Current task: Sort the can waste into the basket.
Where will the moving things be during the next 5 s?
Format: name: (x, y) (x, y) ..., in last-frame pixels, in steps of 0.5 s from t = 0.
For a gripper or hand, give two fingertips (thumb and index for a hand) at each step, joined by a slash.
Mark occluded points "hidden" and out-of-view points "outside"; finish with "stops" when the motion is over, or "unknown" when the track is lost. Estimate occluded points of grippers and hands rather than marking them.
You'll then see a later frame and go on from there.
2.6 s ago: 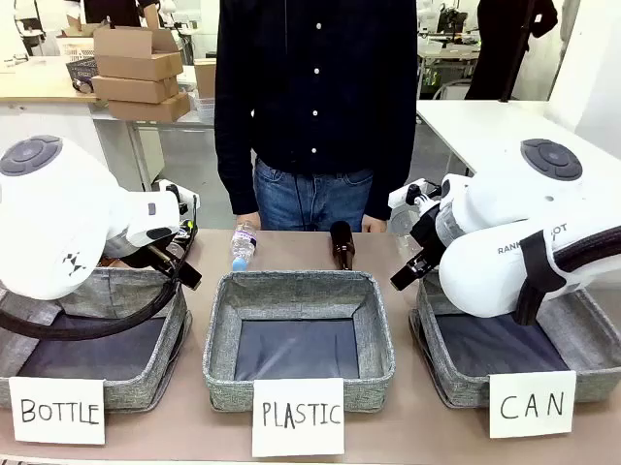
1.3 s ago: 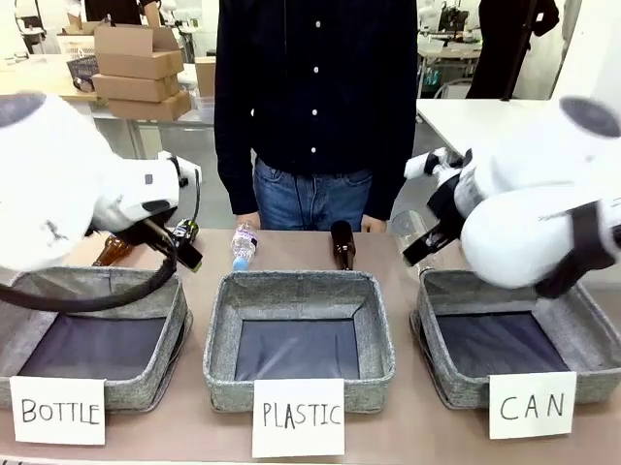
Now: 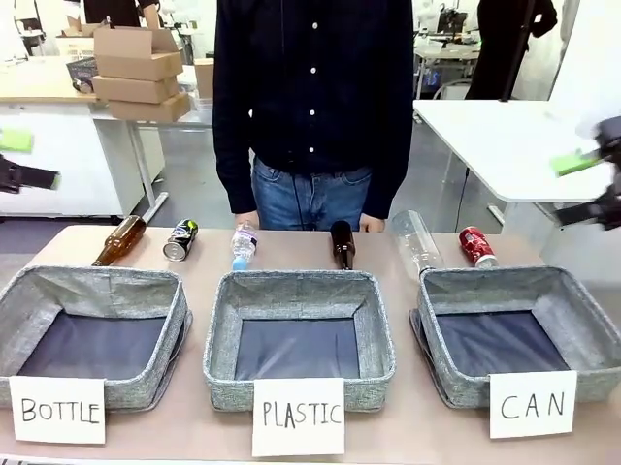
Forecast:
large clear plastic bottle: (417, 245) (417, 245) (417, 245) (407, 236) (358, 104) (329, 61) (312, 115) (307, 183) (304, 255) (302, 327) (302, 341)
hand on the left: (257, 231)/(250, 239) (257, 231)/(250, 239) (256, 231)/(250, 239) (255, 231)/(248, 239) (254, 231)/(247, 239) (253, 230)/(246, 239) (250, 229)/(243, 238) (244, 229)/(237, 239) (237, 230)/(229, 239) (229, 230)/(222, 239) (227, 231)/(220, 239)
hand on the right: (361, 232)/(369, 239) (373, 230)/(392, 238) (385, 228)/(415, 238) (382, 226)/(416, 227) (338, 98)/(378, 96) (313, 70)/(352, 52) (300, 137)/(332, 99) (312, 171)/(335, 142) (329, 198)/(345, 185) (346, 224)/(354, 227) (339, 230)/(348, 235)
robot's left gripper: (33, 149)/(59, 181) (26, 144)/(49, 183) (17, 145)/(45, 184) (19, 146)/(45, 185) (18, 146)/(44, 185) (95, 143)/(77, 159) (128, 219)/(98, 223) (136, 217)/(106, 217) (192, 241)/(160, 237) (188, 247)/(155, 243) (180, 251)/(170, 250)
robot's right gripper: (554, 220)/(550, 169) (574, 218)/(570, 162) (574, 222)/(570, 166) (575, 221)/(571, 165) (571, 224)/(565, 169) (577, 222)/(571, 167) stops

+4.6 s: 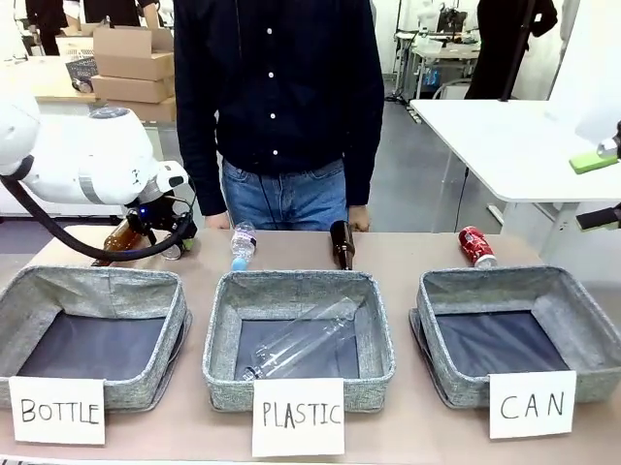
black drink can: (178, 239) (176, 238) (158, 235) (130, 231) (101, 227) (89, 235) (178, 246) (333, 258) (487, 269) (483, 309) (479, 349)
brown glass bottle: (343, 246) (343, 246) (342, 246) (340, 246) (339, 245) (319, 133) (307, 64) (304, 43) (300, 21) stops
hand on the left: (228, 231)/(220, 239) (227, 231)/(220, 239) (234, 230)/(226, 239) (246, 229)/(238, 238) (259, 229)/(250, 237) (256, 229)/(248, 238) (252, 230)/(244, 239) (249, 230)/(241, 239) stops
hand on the right: (349, 230)/(356, 235) (336, 230)/(346, 235) (330, 230)/(343, 238) (329, 231)/(345, 241) (327, 231)/(348, 245) (311, 137)/(331, 129) (299, 76)/(317, 59) (292, 53)/(308, 41) (285, 30)/(299, 22) stops
robot's left gripper: (188, 249)/(156, 245) (187, 251)/(164, 248) (184, 249)/(172, 247) (179, 238)/(167, 236) (145, 217)/(139, 216) (57, 287)/(60, 281) (123, 283)/(127, 275) (356, 303)/(359, 286) (476, 298)/(475, 283) (497, 327)/(493, 307) (485, 328)/(481, 301)
robot's right gripper: (578, 223)/(572, 168) (578, 223)/(572, 168) (578, 223)/(572, 168) (578, 223)/(572, 168) (579, 223)/(573, 167) (579, 223)/(573, 167) (584, 222)/(578, 166) outside outside stops

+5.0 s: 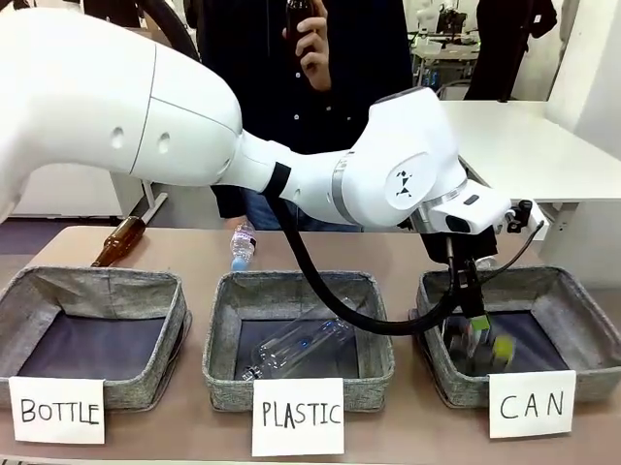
black drink can: (479, 349) (492, 347) (505, 344) stops
brown glass bottle: (300, 19) (299, 19) (299, 19) (298, 20) (296, 21) (234, 63) (84, 309) (94, 325) (103, 342) (109, 352) (109, 352)
hand on the left: (246, 231)/(239, 239) (247, 229)/(239, 238) (247, 228)/(239, 238) (267, 133)/(267, 139) (291, 14)/(302, 16) (237, 56)/(236, 55) (95, 317)/(54, 310) (145, 284)/(117, 283) (196, 251)/(180, 256) (227, 232)/(218, 239) (232, 224)/(225, 232)
hand on the right: (284, 32)/(298, 25) (285, 32)/(299, 25) (286, 32)/(300, 25) (289, 32)/(302, 23) (292, 31)/(304, 21) (335, 214)/(343, 220) (341, 231)/(348, 235) (336, 231)/(344, 235) stops
robot's left gripper: (485, 328)/(481, 301) (479, 327)/(474, 292) (372, 245)/(364, 226) (157, 138)/(162, 150) (9, 82)/(46, 129) (38, 78)/(70, 124) (32, 78)/(65, 124) stops
robot's right gripper: outside outside outside (499, 213)/(502, 157) (472, 191)/(485, 129) (472, 193)/(484, 131) (472, 193)/(484, 130) (495, 234)/(465, 203) (536, 228)/(499, 197) (528, 229)/(488, 206) (506, 253)/(469, 243)

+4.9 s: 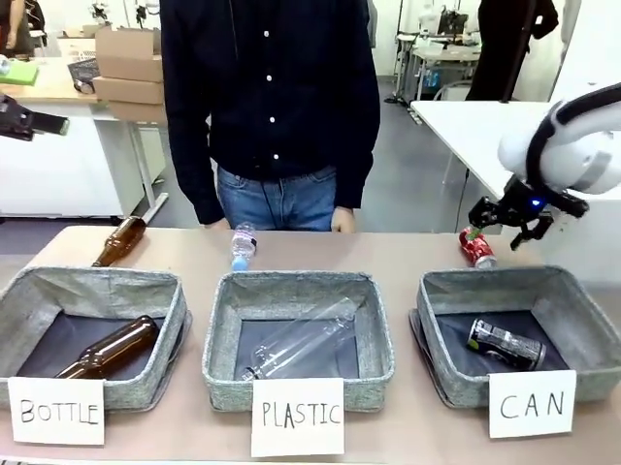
black drink can: (507, 344) (507, 344) (507, 344) (507, 344) (507, 344) (507, 344) (507, 344) (507, 344) (495, 346) (478, 348) (469, 349)
small plastic bottle with blue cap: (244, 246) (247, 243) (265, 185) (283, 39) (260, 207) (246, 314) (243, 329) (241, 344) stops
red soda can: (477, 247) (477, 247) (477, 249) (475, 246) (477, 233) (490, 232) (519, 246) (548, 261) (548, 296) (540, 337) (536, 361)
hand on the left: (229, 232)/(220, 239) (248, 207)/(239, 218) (277, 184)/(252, 195) (289, 43)/(280, 36) (278, 199)/(246, 212) (266, 283)/(227, 306) (254, 260)/(230, 275) (242, 236)/(232, 245) (240, 229)/(234, 236) (241, 226)/(235, 232) (200, 230)/(184, 233)
hand on the right: (334, 231)/(342, 236) (341, 231)/(349, 238) (348, 232)/(355, 239) (349, 232)/(357, 240) (354, 231)/(362, 238) (353, 230)/(361, 237) (343, 230)/(351, 236) (334, 230)/(342, 236) (333, 230)/(341, 236) (334, 230)/(342, 237) (341, 231)/(349, 237)
robot's right gripper: (510, 250)/(472, 239) (498, 258)/(462, 249) (478, 259)/(469, 257) (472, 260)/(471, 260) (481, 262)/(463, 257) (486, 223)/(468, 217) (517, 245)/(500, 237) (568, 277)/(556, 277) (570, 275)/(552, 274) (574, 268)/(550, 266) (524, 213)/(516, 176)

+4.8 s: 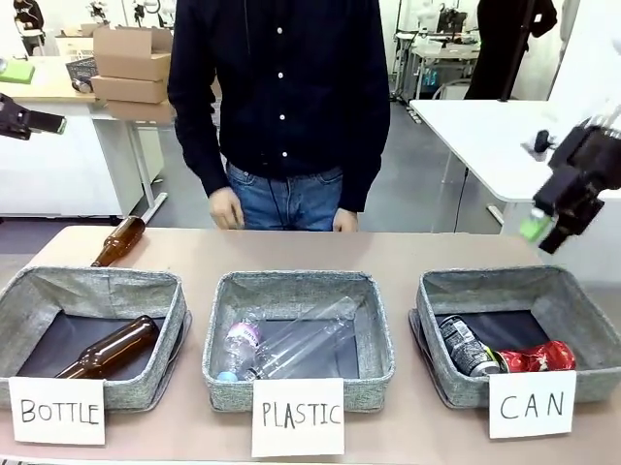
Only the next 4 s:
brown glass bottle: (119, 242) (119, 242) (278, 94) (274, 38) (193, 121) (74, 313) (74, 340) stops
hand on the left: (242, 224)/(236, 230) (138, 239)/(106, 239) (258, 81)/(275, 104) (259, 31)/(273, 45) (194, 113)/(183, 122) (95, 299)/(50, 309) (163, 248)/(143, 259) (237, 206)/(233, 217) (236, 232)/(230, 240)
hand on the right: (335, 231)/(343, 237) (350, 231)/(358, 237) (350, 231)/(358, 237) (348, 231)/(356, 239) (347, 231)/(355, 238) (347, 229)/(354, 234) (343, 229)/(350, 235) (335, 230)/(342, 237) (335, 230)/(343, 235)
robot's right gripper: (543, 248)/(523, 230) (512, 161)/(533, 98) stops

